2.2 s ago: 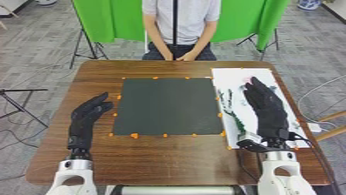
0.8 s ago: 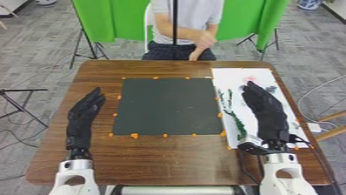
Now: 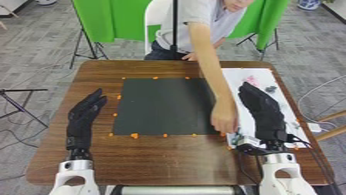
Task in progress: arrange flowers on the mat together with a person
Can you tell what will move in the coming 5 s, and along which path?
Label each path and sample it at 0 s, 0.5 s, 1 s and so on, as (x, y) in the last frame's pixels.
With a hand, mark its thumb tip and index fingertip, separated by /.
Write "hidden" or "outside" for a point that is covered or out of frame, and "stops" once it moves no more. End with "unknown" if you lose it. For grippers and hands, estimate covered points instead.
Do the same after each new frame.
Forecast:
green leafy sprig: (235, 133) (136, 115) (137, 118) stops
three-branched olive sprig: (284, 129) (284, 129) (284, 129) (284, 129) (284, 129) (284, 129) (284, 129) (284, 129) (284, 129) (268, 117) (221, 103)
left robot hand: (106, 99)/(101, 89) (108, 97)/(103, 88) (111, 96)/(106, 87) (111, 97)/(107, 88) (111, 101)/(107, 92) (112, 104)/(108, 94) (113, 106)/(109, 96) (114, 107)/(111, 96) (115, 107)/(112, 97) (114, 108)/(110, 98) (98, 110)/(93, 100)
right robot hand: (240, 94)/(244, 82) (235, 94)/(239, 83) (230, 94)/(235, 82) (229, 93)/(234, 82) (243, 99)/(251, 89) (268, 109)/(282, 100) (278, 118)/(294, 110) (280, 126)/(294, 118) (282, 133)/(293, 125) (267, 120)/(278, 115) (221, 105)/(232, 101)
human hand on the left: (236, 126)/(232, 132) (137, 111)/(132, 115) (143, 117)/(133, 122) (197, 72)/(194, 78) (214, 46)/(217, 51) (186, 53)/(188, 58) (174, 56)/(176, 60) stops
human hand on the right: (182, 58)/(188, 61) (183, 57)/(188, 61) (183, 57)/(188, 61) (182, 59)/(187, 62) (180, 58)/(183, 61) (178, 56)/(178, 60) (177, 55)/(177, 60) (177, 57)/(178, 60) stops

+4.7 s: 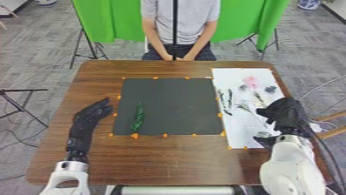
three-branched olive sprig: (258, 109) (197, 98) (168, 109) (162, 114) (162, 116) (163, 117) (163, 118) (161, 122) stops
left robot hand: (112, 108)/(109, 98) (88, 111)/(83, 102) (83, 116)/(79, 106) (84, 117)/(80, 108) (85, 118)/(81, 108) (86, 118)/(82, 109) (87, 119)/(83, 109) (88, 118)/(84, 109) (88, 118)/(84, 108) (90, 113)/(86, 103) (91, 111)/(87, 100)
right robot hand: (256, 111)/(268, 108) (198, 101)/(208, 97) (170, 110)/(179, 106) (163, 115)/(173, 110) (162, 116)/(171, 111) (160, 117)/(170, 111) (158, 117)/(168, 111) (157, 115)/(167, 109) (176, 104)/(177, 93) (243, 82)/(257, 64) (267, 88)/(283, 70)
human hand on the left: (174, 57)/(175, 61) (174, 57)/(175, 61) (174, 57)/(175, 61) (174, 57)/(175, 61) (174, 57)/(175, 61) (174, 57)/(175, 61) (174, 57)/(175, 61) (174, 57)/(175, 61) (174, 57)/(175, 61) (174, 56)/(175, 60) (192, 66)/(191, 72)

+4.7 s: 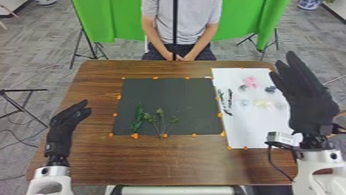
dark V-shaped sprig: (225, 102) (225, 102) (218, 106) (199, 117) (195, 120) stops
right robot hand: (270, 74)/(289, 53) (265, 98)/(279, 82) (261, 112)/(271, 100) (257, 112)/(267, 100) (256, 112)/(266, 100) (254, 111)/(264, 97) (250, 106)/(259, 85) (245, 102)/(255, 85) (240, 98)/(250, 85) (237, 107)/(243, 99) (238, 105)/(241, 99)
human hand on the left: (174, 55)/(175, 60) (203, 74)/(201, 79) (214, 92)/(209, 97) (196, 109)/(191, 111) (211, 77)/(208, 82) (192, 42)/(193, 48) (177, 52)/(176, 58) (175, 55)/(175, 60) (173, 57)/(174, 61) stops
human hand on the right: (177, 56)/(179, 61) (178, 58)/(182, 61) (179, 59)/(184, 62) (178, 60)/(184, 62) (179, 58)/(182, 61) (180, 50)/(177, 57) (181, 50)/(176, 56) (179, 54)/(178, 59) (177, 58)/(179, 62) stops

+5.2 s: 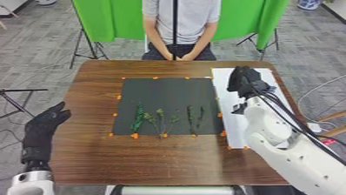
large white daisy: hidden (262, 103) (262, 103) (262, 103) (262, 103) hidden (262, 103) (262, 103) (262, 103) (218, 96) (163, 88)
left robot hand: (70, 112)/(64, 102) (64, 113)/(57, 103) (73, 109)/(66, 99) (81, 106)/(73, 96) (81, 108)/(73, 98) (78, 111)/(71, 100) (78, 114)/(72, 103) (82, 115)/(75, 105) stops
right robot hand: (228, 89)/(231, 81) (149, 79)/(144, 69) (133, 100)/(128, 89) (122, 116)/(115, 105) (122, 115)/(115, 102) (149, 55)/(144, 39) (231, 20)/(238, 3) (273, 90)/(289, 80) (266, 108)/(278, 97) (264, 115)/(275, 104) (265, 116)/(276, 105)
human hand on the left: (173, 57)/(174, 61) (173, 57)/(174, 61) (173, 57)/(174, 61) (173, 57)/(174, 61) (173, 57)/(174, 61) (202, 48)/(204, 53) (212, 37)/(215, 43) (195, 51)/(198, 56) (237, 77)/(242, 78) (214, 87)/(213, 87) (176, 85)/(169, 85)
human hand on the right: (177, 58)/(179, 62) (177, 58)/(179, 62) (177, 58)/(179, 62) (177, 58)/(179, 62) (177, 58)/(179, 62) outside (187, 53)/(177, 55) (192, 43)/(184, 46) (182, 55)/(184, 58) (180, 59)/(185, 62) (182, 58)/(185, 62)

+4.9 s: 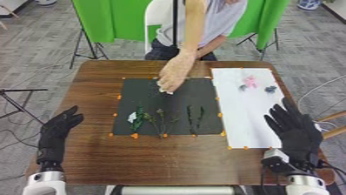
large white daisy: (165, 87) (153, 93) (141, 99) stops
small white flower: (279, 105) (279, 105) (279, 105) (279, 105) (279, 105) (279, 105) (279, 105) (279, 105) (266, 84) (207, 77) (161, 91)
right robot hand: (265, 116)/(276, 105) (265, 118)/(276, 107) (265, 121)/(276, 110) (273, 102)/(282, 90) (280, 84)/(288, 70) (277, 95)/(286, 83) (279, 104)/(285, 93) (278, 110)/(281, 101) (267, 88)/(270, 81) (210, 80)/(210, 71) (166, 92)/(163, 83)
human hand on the left: (169, 89)/(161, 88) (205, 70)/(199, 73) (240, 50)/(237, 58) (209, 54)/(208, 60) (179, 57)/(179, 62) (172, 57)/(173, 62) stops
human hand on the right: (182, 58)/(185, 62) (181, 59)/(185, 62) (179, 60)/(184, 62) (180, 59)/(183, 62) (182, 58)/(182, 62) (179, 59)/(181, 62) stops

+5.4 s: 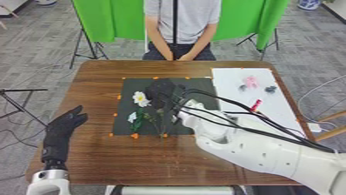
small white flower: (145, 102) (146, 105) (151, 107) (151, 107) (151, 106) (151, 107) (148, 105) (157, 108) (161, 107) stops
right robot hand: (150, 103)/(146, 95) (150, 106)/(147, 97) (153, 109)/(149, 99) (152, 111)/(149, 100) (151, 112)/(149, 101) (151, 111)/(149, 100) (150, 111)/(148, 100) (155, 113)/(149, 100) (185, 87)/(184, 71) (235, 42)/(243, 22) (270, 33)/(295, 6)

